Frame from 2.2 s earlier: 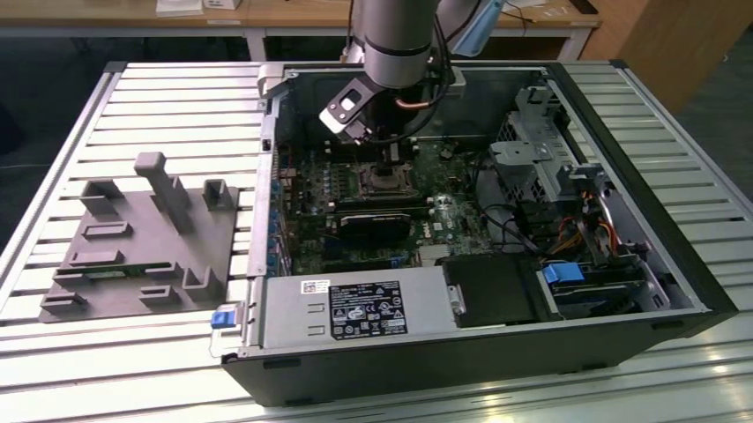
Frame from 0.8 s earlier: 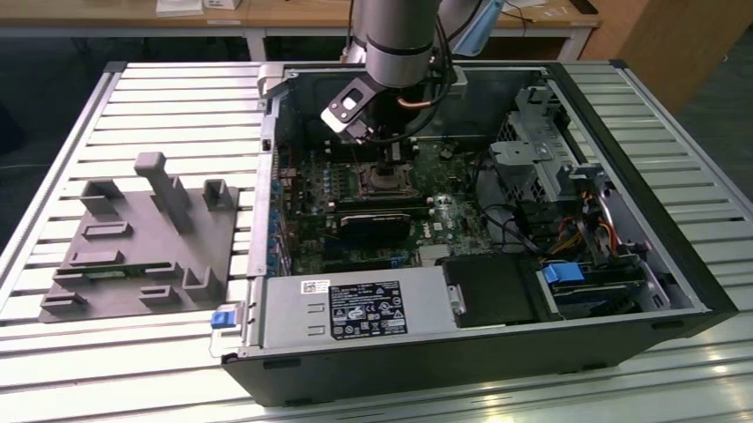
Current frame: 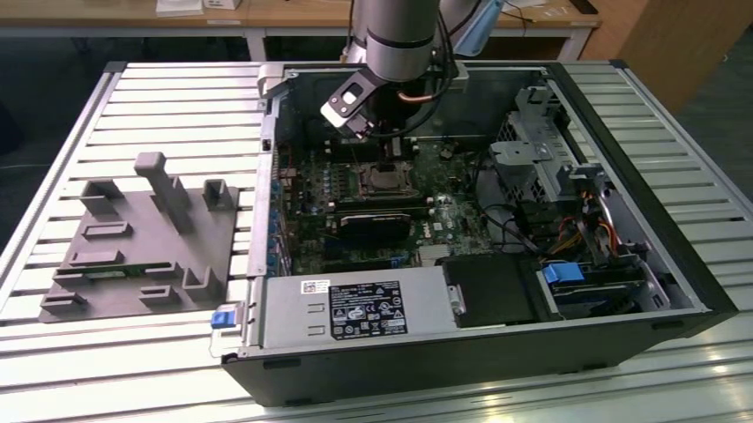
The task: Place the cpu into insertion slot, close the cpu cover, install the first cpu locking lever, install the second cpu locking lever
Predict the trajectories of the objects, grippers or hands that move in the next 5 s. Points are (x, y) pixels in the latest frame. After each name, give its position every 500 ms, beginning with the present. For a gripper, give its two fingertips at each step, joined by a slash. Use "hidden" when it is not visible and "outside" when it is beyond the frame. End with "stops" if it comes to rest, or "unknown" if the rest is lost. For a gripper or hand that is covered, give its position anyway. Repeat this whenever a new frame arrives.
gripper: (386, 184)/(386, 184) (387, 180)/(387, 180) (387, 176)/(387, 176) (388, 171)/(387, 171) (388, 165)/(388, 165) stops

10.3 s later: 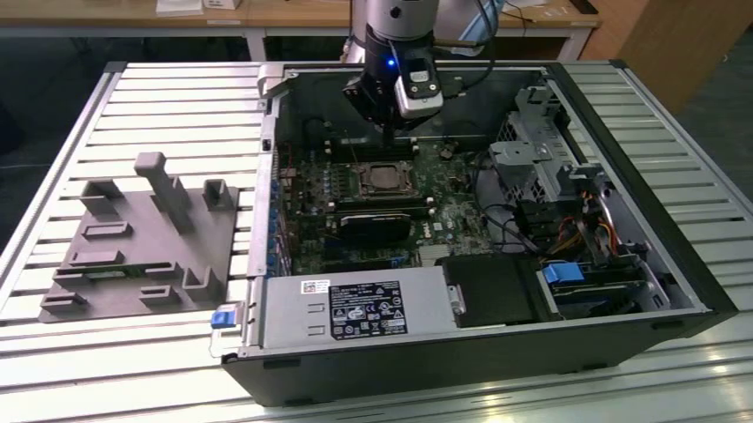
gripper: (388, 158)/(388, 158) (388, 158)/(388, 158) (387, 159)/(387, 158) (387, 159)/(387, 159) (387, 159)/(386, 159) (385, 159)/(385, 159) (381, 159)/(380, 159) (376, 159)/(376, 159) (374, 159)/(373, 159) (369, 159)/(369, 159) (363, 160)/(363, 160)

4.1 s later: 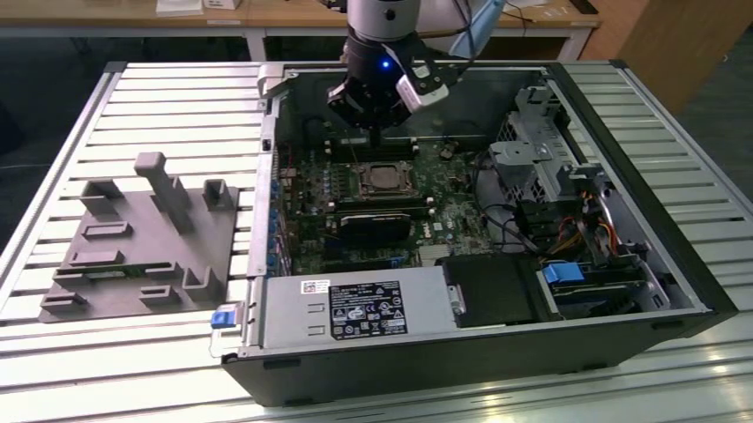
gripper: (373, 159)/(372, 159) (369, 160)/(368, 160) (361, 160)/(361, 160) (353, 161)/(352, 162) (346, 162)/(346, 162) (343, 159)/(343, 159) (341, 160)/(340, 160) (339, 157)/(339, 157) (338, 154)/(338, 154) (341, 154)/(341, 154) (349, 153)/(349, 153)

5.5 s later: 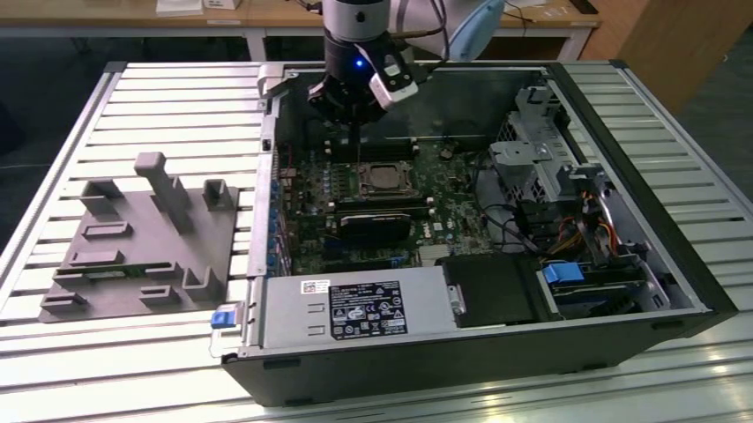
metal cpu locking lever: (359, 152) (360, 152) (367, 153) (378, 155) stops
gripper: (353, 153)/(353, 154) (354, 154)/(354, 154) (357, 154)/(357, 154) (363, 155)/(362, 155) (364, 153)/(363, 153) (366, 154)/(366, 154) (368, 155)/(368, 155) (371, 156)/(371, 156) (376, 157)/(376, 157) stops

